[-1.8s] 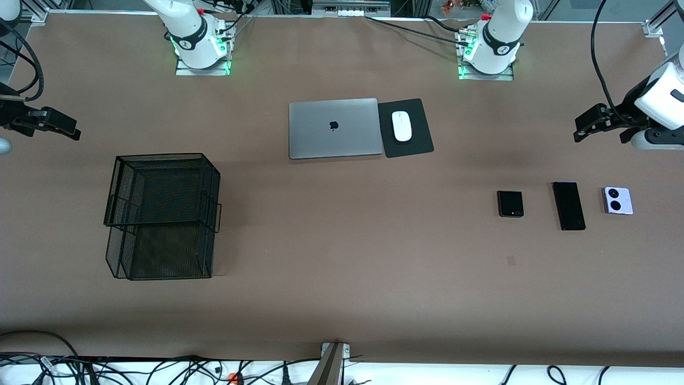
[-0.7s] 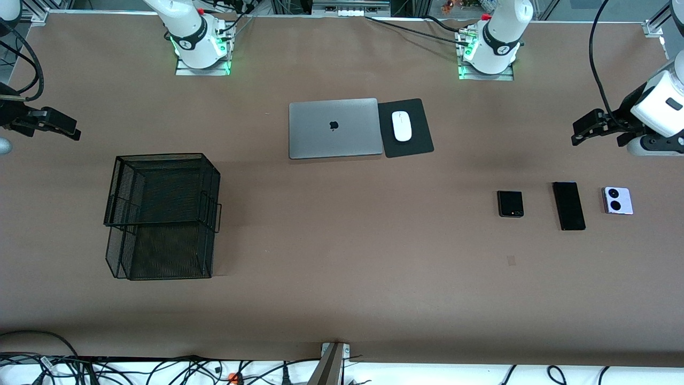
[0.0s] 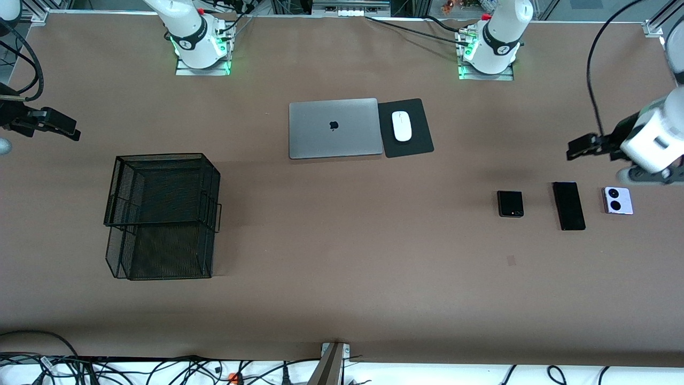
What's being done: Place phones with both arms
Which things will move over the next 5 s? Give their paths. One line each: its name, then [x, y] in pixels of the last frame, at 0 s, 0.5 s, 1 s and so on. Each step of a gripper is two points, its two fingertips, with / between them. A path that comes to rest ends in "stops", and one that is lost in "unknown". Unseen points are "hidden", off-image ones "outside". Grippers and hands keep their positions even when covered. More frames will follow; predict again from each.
small square black folded phone: [511, 203] [511, 203] [511, 203] [511, 203] [512, 205] [515, 210] [519, 216] [484, 216] [412, 212] [351, 209] [351, 209]
robot's left gripper: [569, 155]/[609, 155] [538, 196]/[571, 196] [513, 206]/[543, 206] [501, 208]/[529, 208] [497, 207]/[523, 207] [498, 208]/[519, 207] [505, 216]/[529, 217] [475, 226]/[502, 230] [377, 213]/[401, 214] [341, 210]/[363, 211] [337, 213]/[365, 213]

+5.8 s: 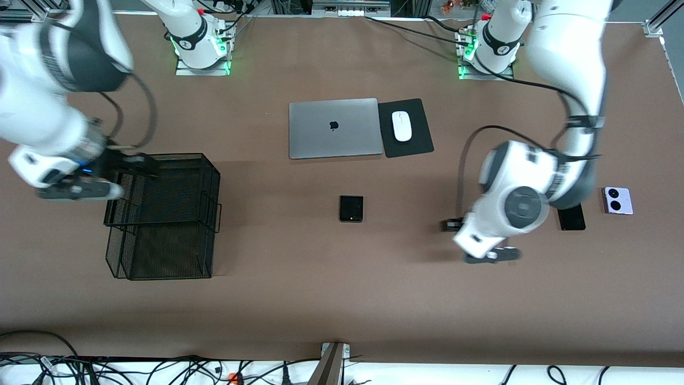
small square black folded phone: [351, 209] [351, 209] [351, 209] [351, 209] [351, 209] [351, 209] [351, 209] [350, 208] [349, 207] [336, 195] [251, 193]
long black smartphone: [569, 205] [569, 205] [569, 205] [569, 205] [569, 205] [569, 205] [569, 205] [569, 206] [572, 212] [566, 218] [484, 215]
robot's left gripper: [447, 227]/[479, 224] [530, 234]/[564, 231] [577, 222]/[610, 218] [565, 215]/[594, 214] [559, 207]/[587, 206] [557, 205]/[585, 204] [555, 206]/[582, 205] [556, 207]/[578, 206] [561, 211]/[584, 211] [558, 217]/[584, 218] [471, 214]/[493, 217]
robot's right gripper: [115, 179]/[154, 178] [219, 192]/[256, 193] [300, 187]/[334, 189] [332, 189]/[363, 190] [343, 196]/[371, 195] [335, 210]/[363, 211] [337, 209]/[364, 209] [340, 209]/[363, 209] [337, 207]/[360, 208] [328, 191]/[355, 194] [245, 195]/[276, 196]

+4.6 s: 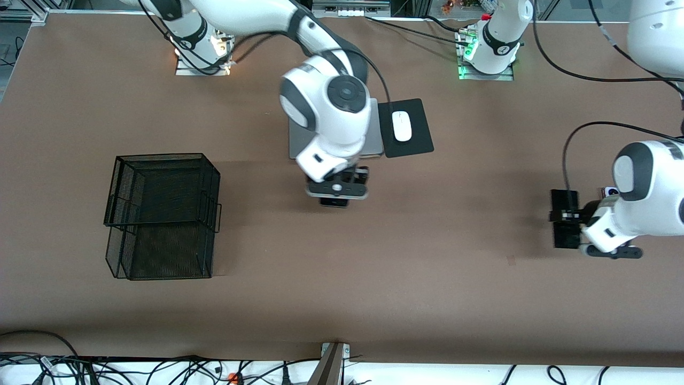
small square black folded phone: [335, 194] [236, 193] [159, 180] [140, 181] [135, 185] [130, 189] stops
long black smartphone: [565, 219] [469, 214] [379, 205] [357, 203] [352, 203] stops
robot's left gripper: [550, 218]/[575, 219] [456, 213]/[478, 216] [365, 209]/[388, 207] [336, 200]/[357, 197] [344, 204]/[371, 200] [451, 213]/[485, 207] [561, 210]/[596, 209] [614, 208]/[648, 212] [605, 204]/[636, 209] [604, 199]/[634, 202] [602, 199]/[631, 202]
robot's right gripper: [319, 189]/[347, 191] [230, 196]/[261, 196] [143, 179]/[172, 177] [115, 178]/[143, 176] [120, 187]/[145, 185] [109, 191]/[141, 188] [120, 183]/[154, 182] [234, 176]/[269, 176] [315, 189]/[347, 182] [331, 193]/[358, 185] [333, 196]/[359, 188]

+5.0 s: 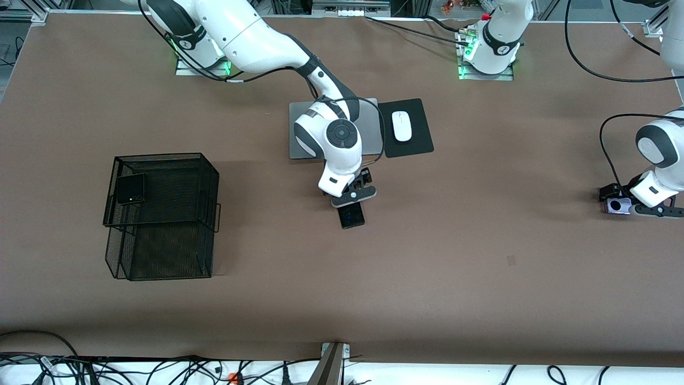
long black smartphone: [347, 203] [347, 203] [348, 203] [348, 199] [307, 200] [233, 201] [169, 193] [173, 188] stops
lilac folded phone with two black circles: [618, 200] [618, 200] [618, 201] [623, 206] [614, 215] [572, 224] [471, 223] [375, 218] [352, 213] stops
robot's left gripper: [602, 199]/[631, 202] [603, 199]/[632, 201] [605, 200]/[630, 202] [606, 204]/[631, 207] [614, 208]/[641, 213] [564, 222]/[592, 228] [450, 220]/[475, 219] [358, 218]/[381, 212] [339, 213]/[360, 207] [347, 220]/[372, 212] [454, 226]/[487, 222]
robot's right gripper: [333, 196]/[359, 188] [333, 196]/[359, 189] [335, 196]/[357, 192] [334, 194]/[356, 190] [315, 177]/[342, 175] [215, 187]/[244, 188] [149, 176]/[177, 176] [160, 175]/[186, 174] [162, 178]/[191, 178] [154, 171]/[186, 171] [180, 162]/[215, 167]

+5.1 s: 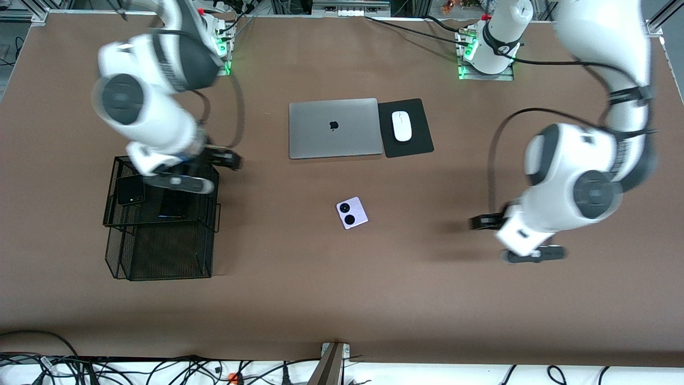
lilac folded phone with two black circles: [352, 213] [352, 213] [352, 213] [352, 213] [352, 213] [352, 213] [352, 213] [351, 212] [350, 210] [338, 209] [268, 215]
robot's left gripper: [475, 225]/[509, 223] [542, 184]/[583, 185] [579, 158]/[622, 159] [586, 138]/[628, 138] [574, 137]/[617, 138] stops
robot's right gripper: [198, 162]/[233, 168] [294, 183]/[326, 192] [331, 195]/[359, 202] [336, 204]/[364, 207] [342, 212]/[370, 205] [341, 221]/[367, 211] [342, 220]/[368, 210] [340, 219]/[365, 209] [341, 219]/[364, 212] [336, 210]/[360, 204] [294, 192]/[324, 188]

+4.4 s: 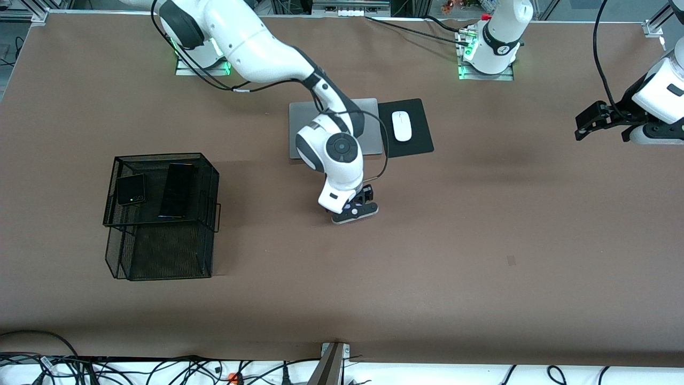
lilac folded phone with two black circles: [348, 209] [278, 214] [207, 219] [177, 229] [169, 241] [162, 253] stops
robot's right gripper: [337, 212]/[360, 206] [307, 192]/[336, 188] [202, 211]/[235, 209] [123, 245]/[155, 242] [135, 253]/[164, 252] [143, 259]/[172, 259] [128, 251]/[161, 251] [87, 203]/[122, 204] [60, 161]/[98, 163] [38, 137]/[80, 139] [37, 133]/[80, 135]

